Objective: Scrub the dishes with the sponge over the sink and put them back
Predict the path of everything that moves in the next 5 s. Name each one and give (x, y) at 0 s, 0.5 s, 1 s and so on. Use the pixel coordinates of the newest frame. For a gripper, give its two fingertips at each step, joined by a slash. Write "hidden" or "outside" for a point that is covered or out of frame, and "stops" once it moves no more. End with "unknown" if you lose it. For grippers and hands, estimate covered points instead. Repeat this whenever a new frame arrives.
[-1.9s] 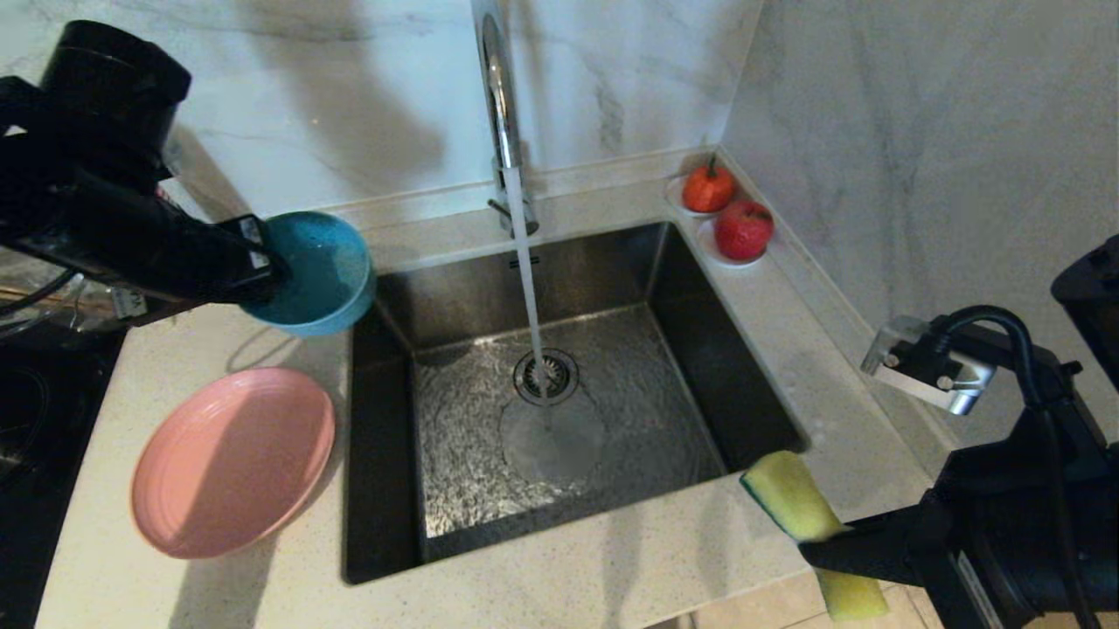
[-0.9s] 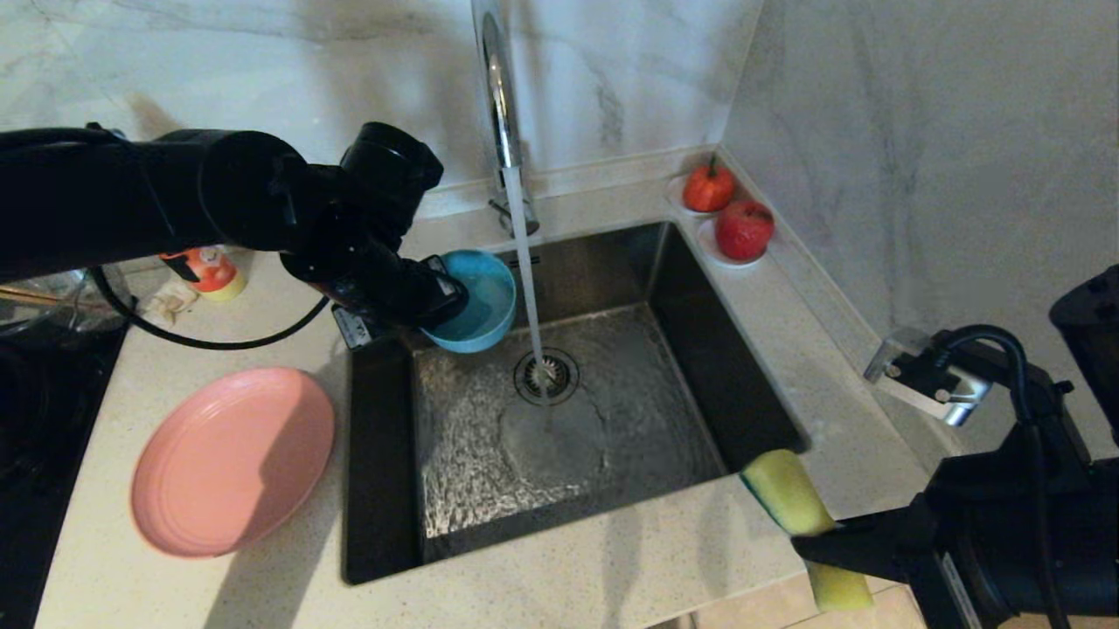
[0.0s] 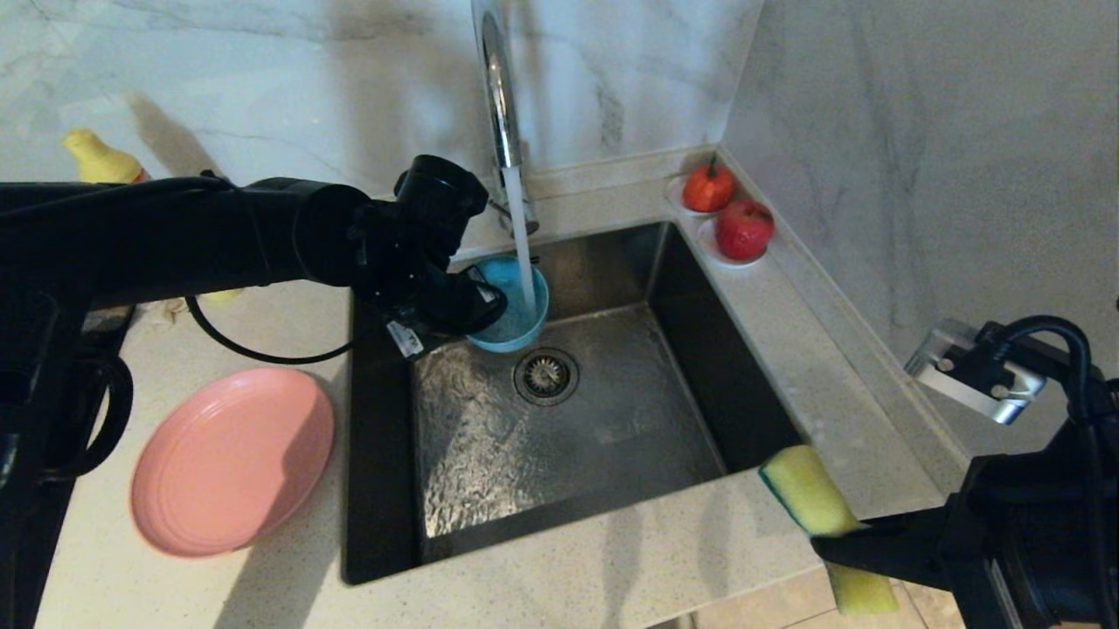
blue bowl: (504, 306) (507, 314) (510, 323) (497, 321) (449, 298) (412, 268) (405, 222) (408, 189) (386, 137) (368, 102) (334, 58)
yellow and green sponge: (829, 529) (835, 529) (840, 530) (843, 532) (844, 533) (846, 539) (851, 559) (853, 572) (856, 588) stops
robot's left gripper: (466, 329)/(468, 328) (469, 337)/(471, 336) (477, 342)/(479, 341) (470, 361)/(471, 360) (401, 355)/(404, 354) (368, 282)/(370, 282) (364, 229)/(366, 228) (371, 192)/(374, 192) (349, 135)/(352, 135) (330, 94)/(333, 94) (292, 35)/(296, 35)
robot's right gripper: (820, 552)/(822, 550) (827, 551)/(828, 550) (832, 555)/(834, 553) (833, 553)/(834, 552) (832, 555)/(833, 553) (838, 557)/(839, 556) (840, 574)/(841, 572) (843, 586)/(844, 584) (847, 599)/(848, 597) stops

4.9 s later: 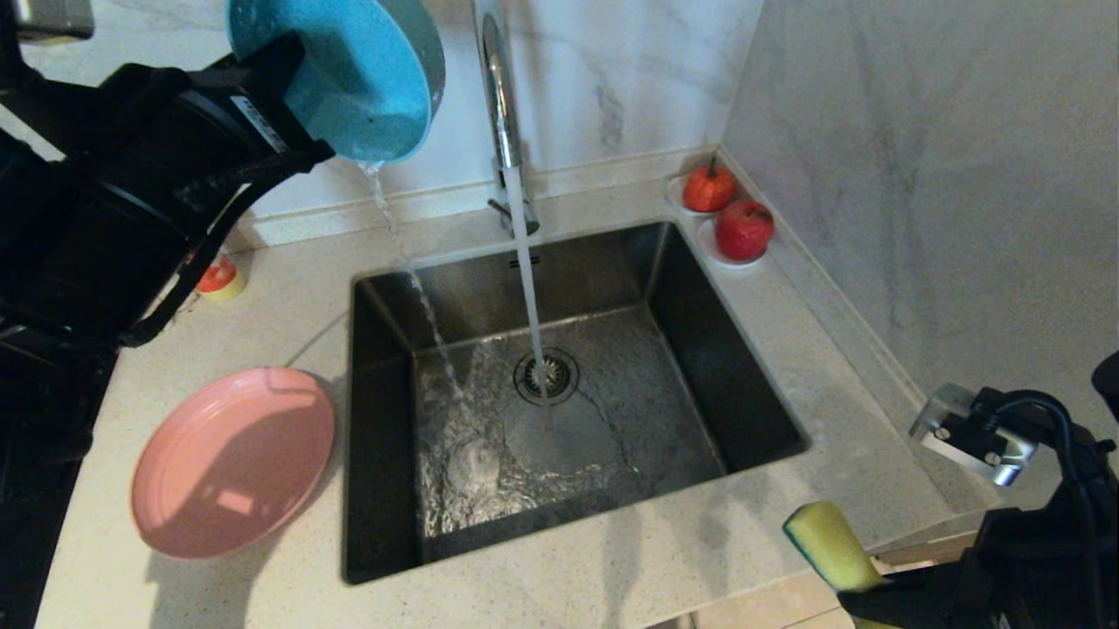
blue bowl: (336, 59) (327, 63) (353, 248) (400, 280) (498, 245) (573, 246) (599, 242) (613, 235) (610, 245) (629, 233) (627, 238)
yellow and green sponge: (855, 596) (862, 583) (886, 605) (924, 598) (951, 573) (914, 519) (798, 490) (725, 468) (708, 432) (702, 380) (696, 343)
robot's left gripper: (297, 48)/(301, 48) (292, 46)/(295, 46) (327, 219)/(330, 220) (366, 247)/(369, 248) (453, 236)/(456, 236) (516, 234)/(519, 234) (545, 225)/(548, 225) (555, 219)/(558, 218) (543, 234)/(546, 235) (563, 218)/(567, 218) (561, 222)/(565, 222)
robot's right gripper: (846, 606)/(848, 604) (850, 593)/(852, 591) (873, 624)/(874, 621) (912, 627)/(911, 624) (951, 601)/(950, 598) (894, 550)/(893, 547) (753, 519)/(755, 519) (694, 516)/(696, 516) (687, 465)/(689, 465) (680, 404)/(681, 406) (672, 367)/(673, 368)

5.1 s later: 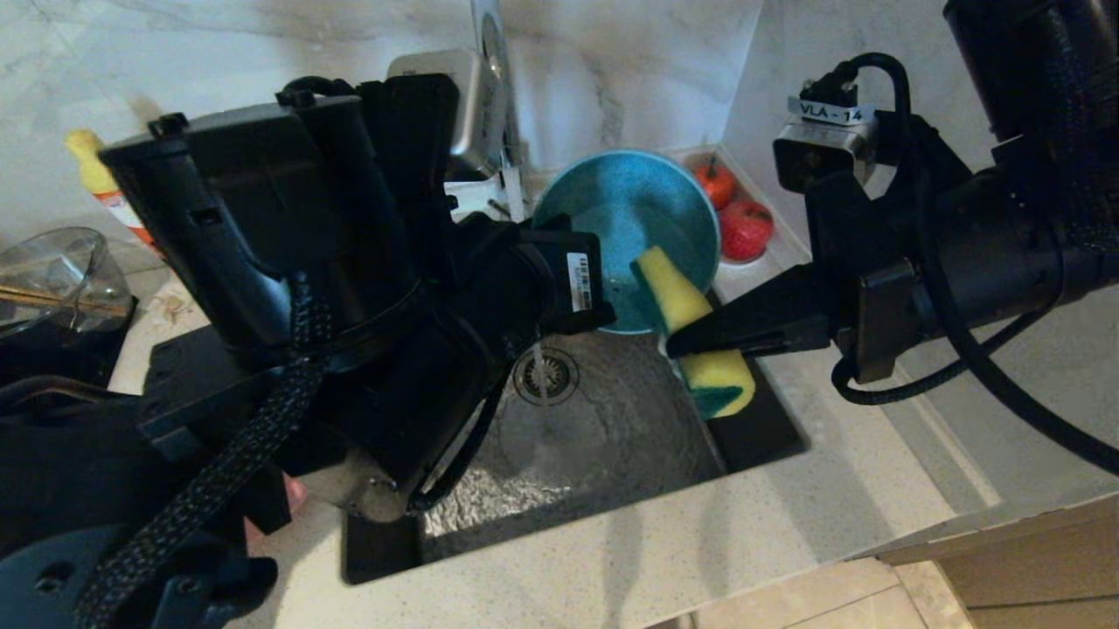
blue bowl: (624, 241) (645, 279) (637, 285) (620, 251) (619, 258) (618, 262) (616, 263) (610, 258) (598, 221) (594, 214) (597, 230)
yellow and green sponge: (694, 334) (682, 300) (697, 282) (711, 301) (690, 293) (680, 275) (675, 258) (673, 270) (648, 287) (635, 288) (636, 273)
robot's left gripper: (559, 221)/(562, 221) (584, 255)/(588, 256) (576, 261)/(579, 262) (550, 224)/(553, 225) (552, 231)/(555, 231) (553, 232)/(556, 232) (551, 236)/(555, 236) (548, 231)/(552, 231) (538, 203)/(542, 203) (530, 184)/(534, 184) (533, 216)/(537, 216)
robot's right gripper: (671, 355)/(673, 357) (658, 315)/(659, 317) (678, 283)/(680, 285) (695, 315)/(696, 317) (668, 321)/(669, 323) (649, 259)/(651, 262) (657, 264)/(658, 267) (659, 283)/(661, 285) (630, 303)/(631, 305) (616, 315)/(618, 317) (621, 287)/(623, 289)

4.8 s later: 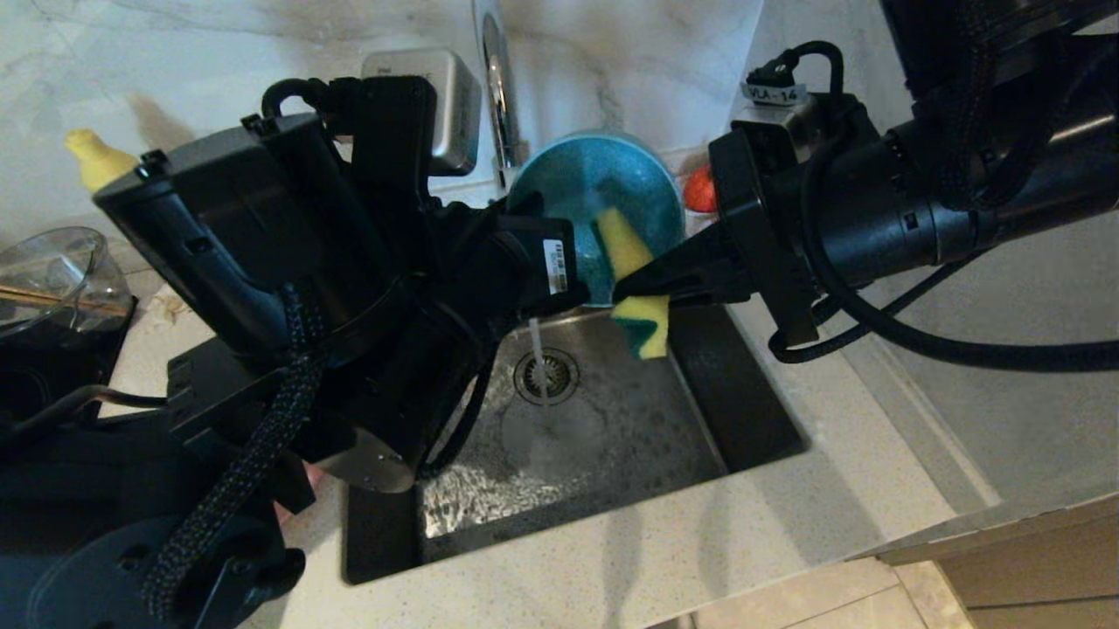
blue bowl: (594, 218) (602, 248) (606, 267) (590, 254) (589, 223) (584, 223) (577, 233) (557, 270) (492, 353) (466, 396) (475, 389)
yellow and green sponge: (631, 285) (642, 256) (642, 248) (660, 255) (633, 303) (623, 312) (669, 242) (779, 185) (826, 257) (837, 319) (838, 354)
robot's left gripper: (531, 199)/(535, 199) (541, 223)/(544, 224) (543, 246)/(547, 247) (529, 231)/(532, 231) (526, 200)/(529, 200) (523, 204)/(527, 204) (511, 213)/(515, 213) (503, 242)/(506, 243) (442, 327)/(445, 327) (408, 426)/(411, 426) (435, 387)/(437, 386)
robot's right gripper: (614, 298)/(616, 300) (622, 264)/(623, 266) (619, 242)/(621, 245) (646, 262)/(647, 264) (622, 320)/(624, 322) (602, 331)/(604, 332) (657, 241)/(659, 243) (758, 163)/(759, 166) (808, 278)/(809, 280) (817, 338)/(818, 339) (826, 374)/(828, 375)

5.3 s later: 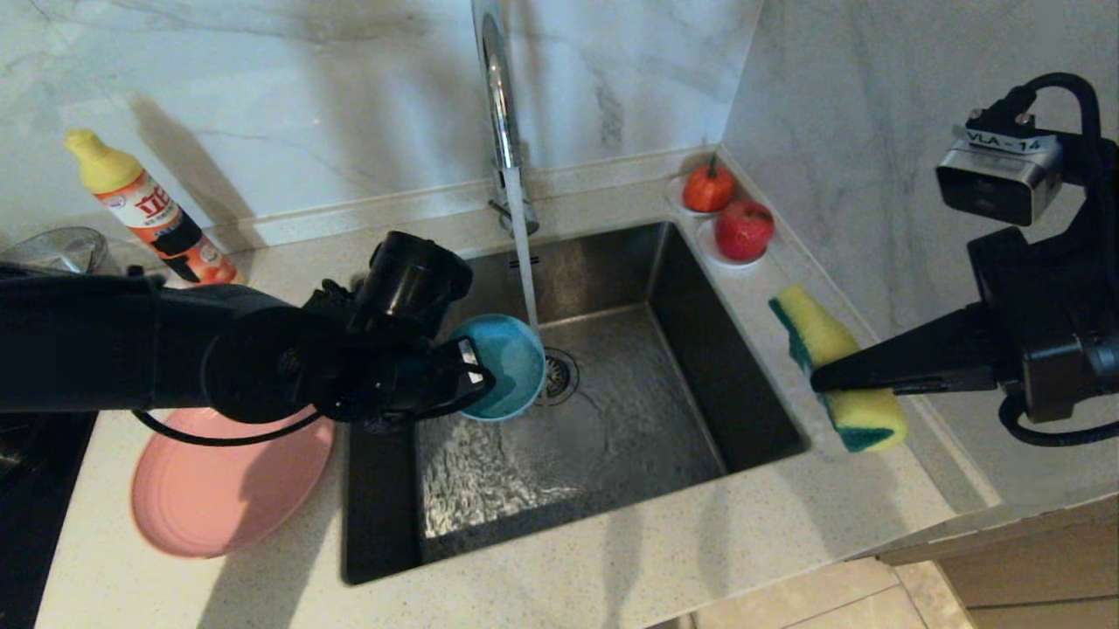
blue bowl: (491, 367) (506, 363) (508, 361) (504, 357) (495, 342) (488, 322) (484, 309) (487, 312) (497, 325) (491, 334) (464, 343)
robot's left gripper: (452, 384)/(454, 383) (468, 378)/(470, 378) (474, 386)/(476, 385) (470, 381)/(472, 380) (461, 365)/(463, 364) (458, 354)/(460, 352) (455, 342)/(456, 341) (463, 341)/(464, 340) (467, 355)/(469, 354) (476, 363)/(477, 361) (434, 380)/(436, 378)

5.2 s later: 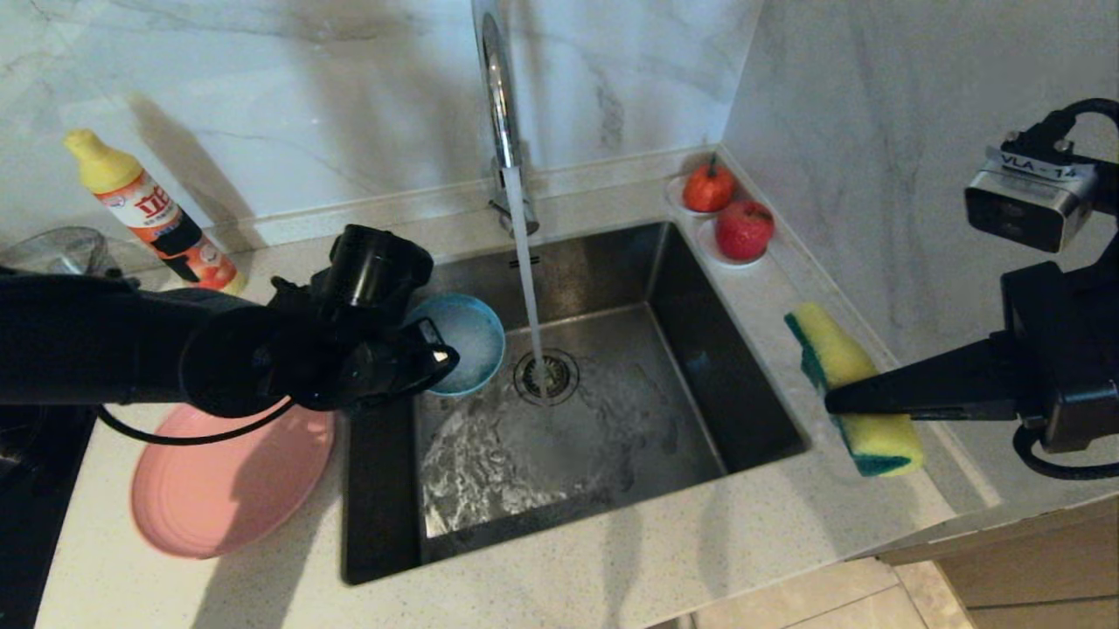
blue bowl: (453, 346) (421, 307) (401, 261) (409, 240) (411, 220) (385, 182) (388, 201) (432, 310) (470, 373) (504, 360) (525, 353)
yellow and green sponge: (853, 391) (863, 396) (877, 412) (885, 422) (881, 426) (881, 426) (884, 423) (895, 418) (905, 422) (908, 432) (909, 439)
robot's left gripper: (414, 365)/(416, 364) (379, 316)/(382, 315) (356, 261)/(359, 260) (368, 232)/(371, 231) (368, 209)/(372, 209) (344, 167)/(347, 167) (317, 149)/(320, 149) (395, 307)/(398, 307) (443, 380)/(446, 380) (486, 381)/(488, 380) (487, 367)/(489, 366)
robot's right gripper: (837, 410)/(838, 411) (847, 413)/(848, 414) (860, 429)/(861, 430) (869, 443)/(870, 444) (864, 446)/(865, 446) (866, 445)/(867, 446) (865, 445)/(866, 446) (882, 435)/(883, 436) (885, 443)/(886, 444) (889, 449)/(890, 450) (891, 461)/(891, 461)

